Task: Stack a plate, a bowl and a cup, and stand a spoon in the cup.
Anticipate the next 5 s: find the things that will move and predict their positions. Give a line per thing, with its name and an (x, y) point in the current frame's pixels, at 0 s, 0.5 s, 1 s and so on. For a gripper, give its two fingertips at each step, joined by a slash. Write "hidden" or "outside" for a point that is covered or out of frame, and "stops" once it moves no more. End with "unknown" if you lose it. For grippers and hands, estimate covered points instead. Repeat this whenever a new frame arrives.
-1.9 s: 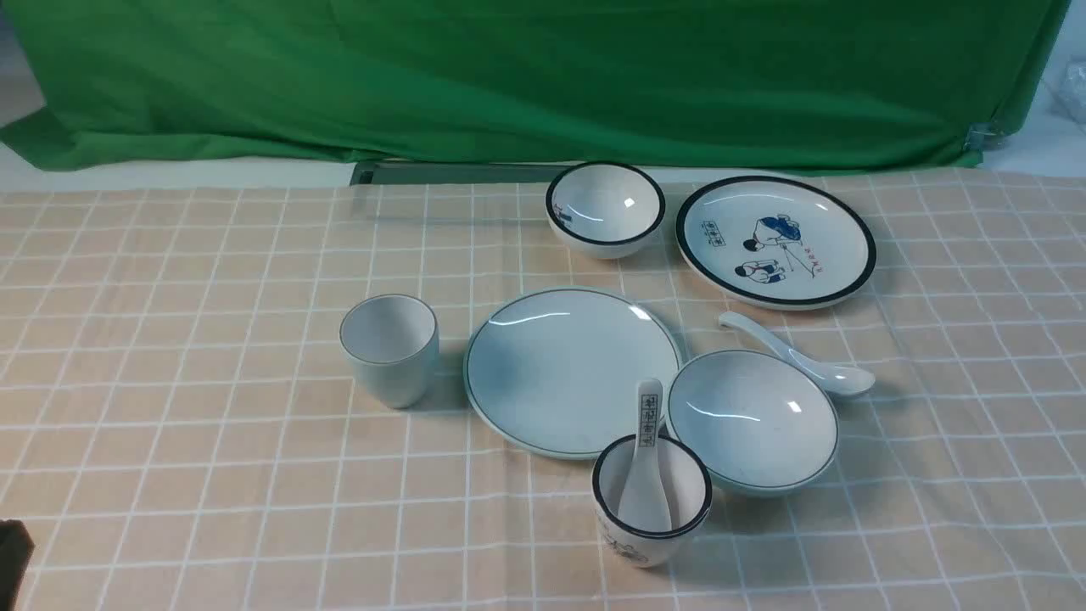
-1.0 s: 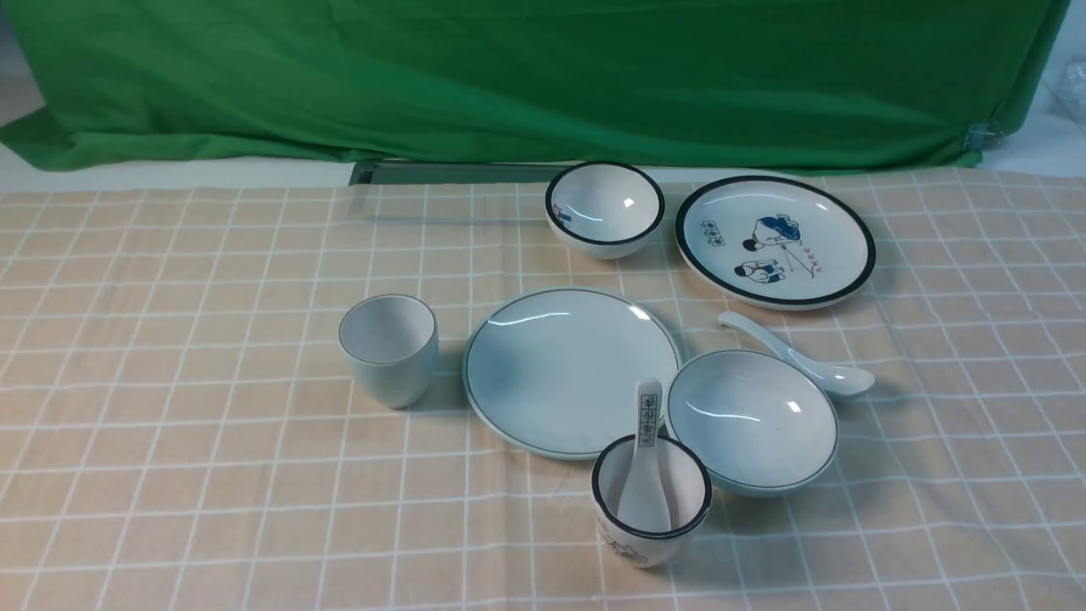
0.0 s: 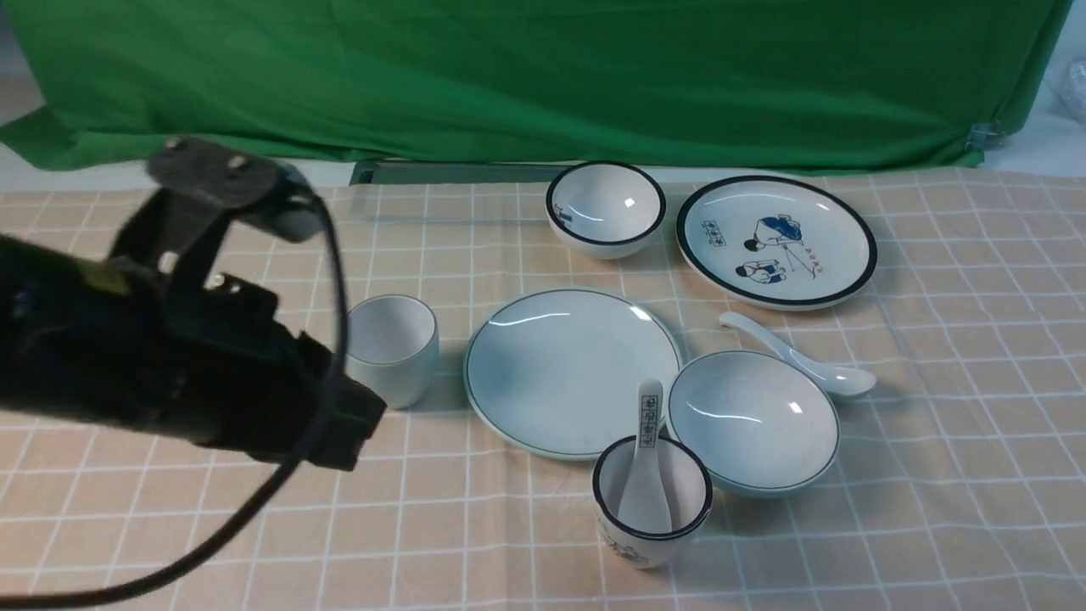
pale bowl with thin green rim: (752, 421) (752, 421) (741, 405) (690, 328) (638, 250) (600, 299) (581, 340) (575, 353) stops
plain pale cup: (390, 348) (390, 348) (390, 348) (390, 348) (390, 348) (390, 348) (390, 348) (390, 348) (390, 348) (390, 348) (461, 342)
robot's left gripper: (368, 405)/(370, 406) (431, 421)/(432, 423) (361, 370)/(363, 373) (353, 384)/(355, 387) (353, 383)/(355, 386) (339, 379)/(341, 382) (339, 377)/(342, 380) (331, 389)/(334, 391) (399, 347)/(410, 359) (414, 329)/(444, 364) (468, 308)/(471, 312)
robot's right gripper: outside (907, 473)/(919, 456) (753, 496)/(769, 437) (742, 468)/(745, 453) (629, 279)/(636, 268) (546, 381)/(552, 371) (550, 412)/(573, 377) (532, 373)/(564, 331) (893, 239)/(905, 230) (995, 485)/(1008, 473) (1040, 487)/(1056, 473)

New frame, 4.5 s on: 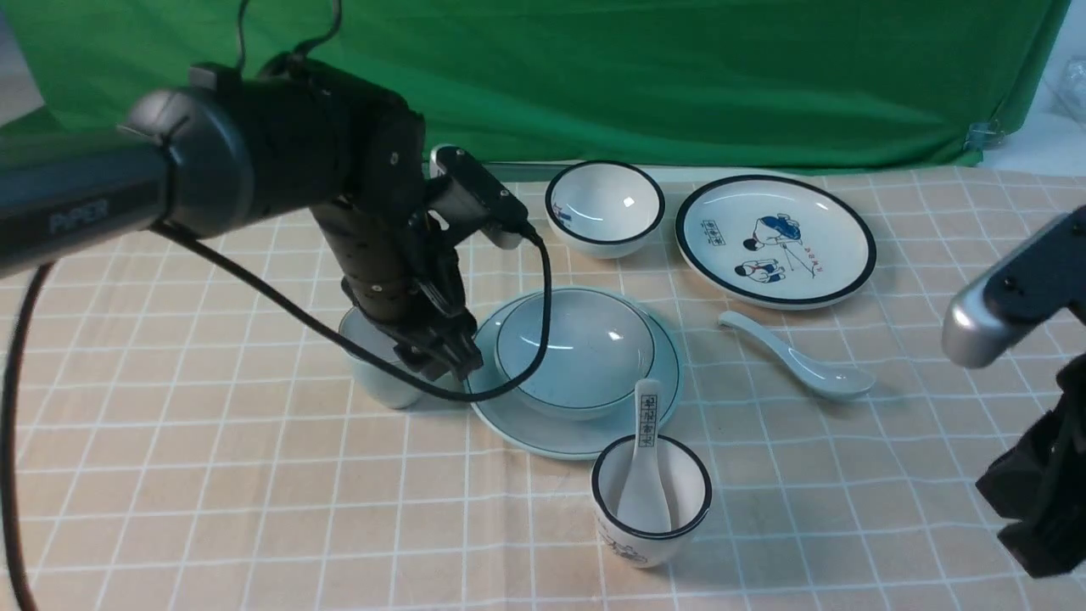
plain pale cup: (390, 348) (461, 342) (532, 337) (564, 333) (570, 332) stops
plain white ceramic spoon: (803, 358) (803, 358) (803, 358) (803, 358) (803, 358) (805, 359) (800, 375) (701, 299) (593, 255) (575, 268) (574, 283)
robot's left gripper: (414, 329)/(444, 364) (468, 308)/(471, 312) (586, 346)/(589, 349) (582, 345)/(600, 367) (564, 142)/(605, 171) (382, 233)/(382, 233) (325, 299)/(325, 299) (323, 316)/(323, 317) (317, 299)/(317, 299) (312, 295)/(312, 295) (273, 284)/(273, 284)
robot's right gripper: (995, 485)/(1008, 473) (1040, 487)/(1056, 473) (1044, 482)/(1064, 464) (973, 472)/(1028, 428) (806, 358)/(849, 329) (738, 347)/(771, 325) (746, 361)/(759, 354) (696, 264)/(712, 257) (551, 182)/(571, 174) (567, 222)/(586, 217) (551, 228)/(614, 208)

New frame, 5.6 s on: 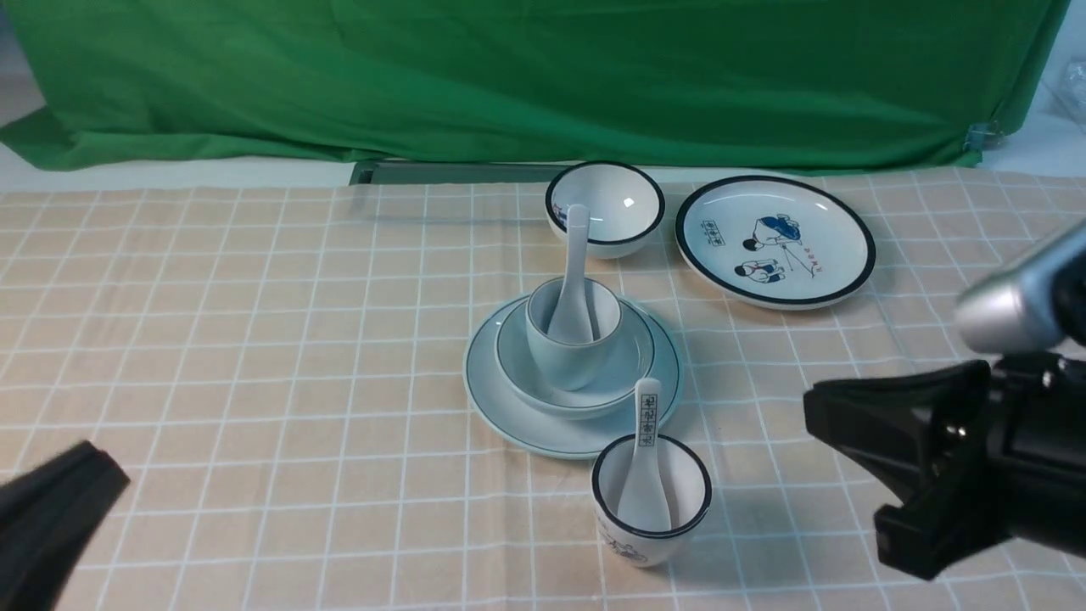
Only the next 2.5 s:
robot's left gripper: (104, 462)/(104, 463) (213, 580)/(214, 581) (223, 609)/outside (222, 609)/outside (222, 609)/(222, 609) (1, 503)/(2, 503)
robot's right gripper: (813, 403)/(820, 398) (846, 455)/(855, 449) (1073, 587)/(1076, 586) outside stops

